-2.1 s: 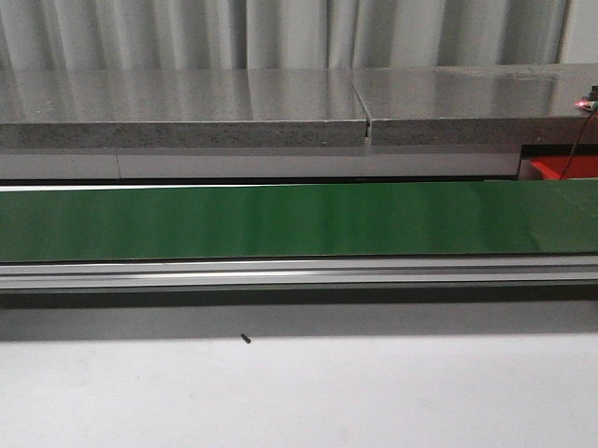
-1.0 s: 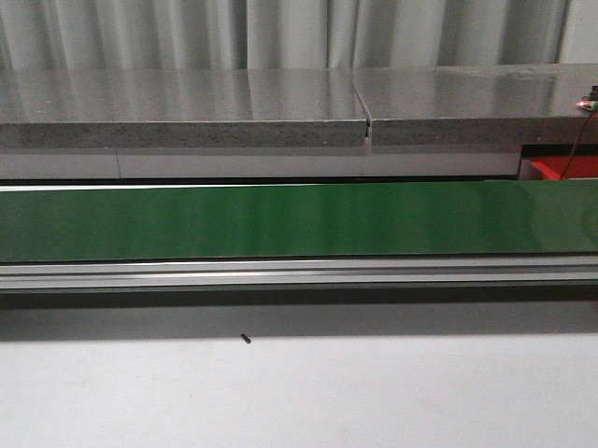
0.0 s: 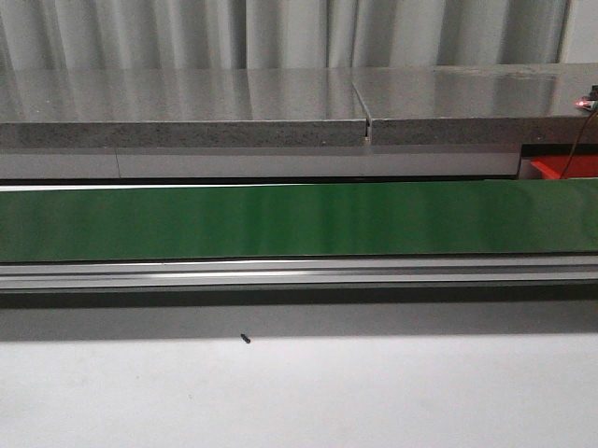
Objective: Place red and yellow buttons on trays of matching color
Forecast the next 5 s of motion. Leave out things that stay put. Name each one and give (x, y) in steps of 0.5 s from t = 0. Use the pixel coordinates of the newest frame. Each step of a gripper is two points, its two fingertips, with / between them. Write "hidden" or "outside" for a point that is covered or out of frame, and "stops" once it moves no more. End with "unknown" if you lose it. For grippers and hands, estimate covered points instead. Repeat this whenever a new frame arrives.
yellow push button: hidden hidden hidden hidden hidden hidden hidden hidden hidden (4, 201) (24, 189)

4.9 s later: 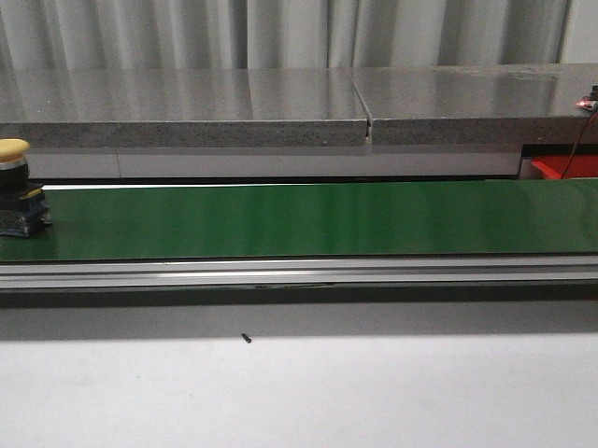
yellow push button: (18, 189) (51, 188) (91, 186) (132, 186) (172, 186) (212, 185) (251, 184) (291, 184) (329, 183) (370, 182) (413, 181)
red push button: hidden hidden hidden hidden hidden hidden hidden hidden hidden (0, 218) (13, 195)

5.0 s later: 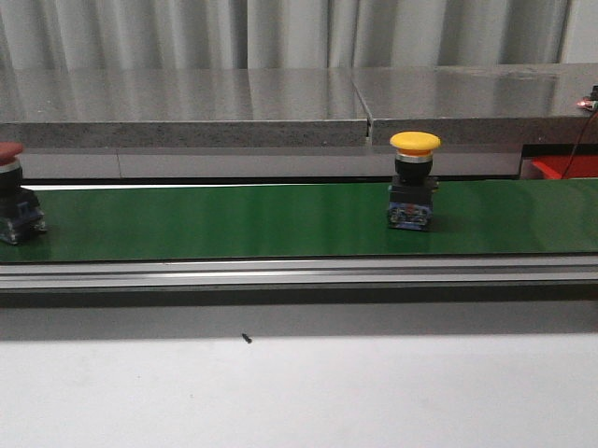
yellow push button: (413, 181) (454, 180) (491, 180) (530, 179) (563, 179) (586, 180) hidden hidden hidden hidden hidden
red push button: (13, 195) (49, 193) (84, 192) (124, 191) (160, 190) (203, 190) (244, 189) (286, 189) (323, 188) (361, 187) (399, 186)
robot's right gripper: outside outside outside outside (550, 141)/outside (583, 164)/outside outside outside outside outside outside

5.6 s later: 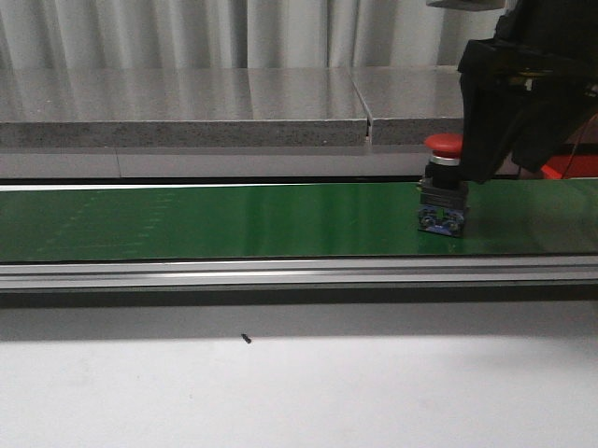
robot's right gripper: (481, 167)/(525, 163) (453, 170)/(479, 168) (532, 102)/(561, 102) outside outside outside outside outside outside outside outside

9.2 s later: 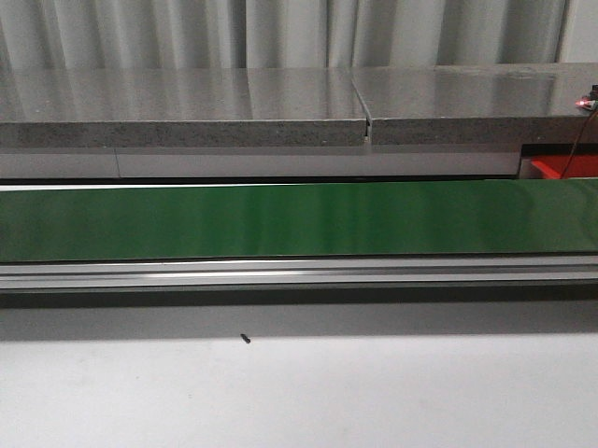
red push button: hidden hidden hidden hidden hidden hidden (46, 190) (83, 190) (122, 189) (161, 188) (199, 188)

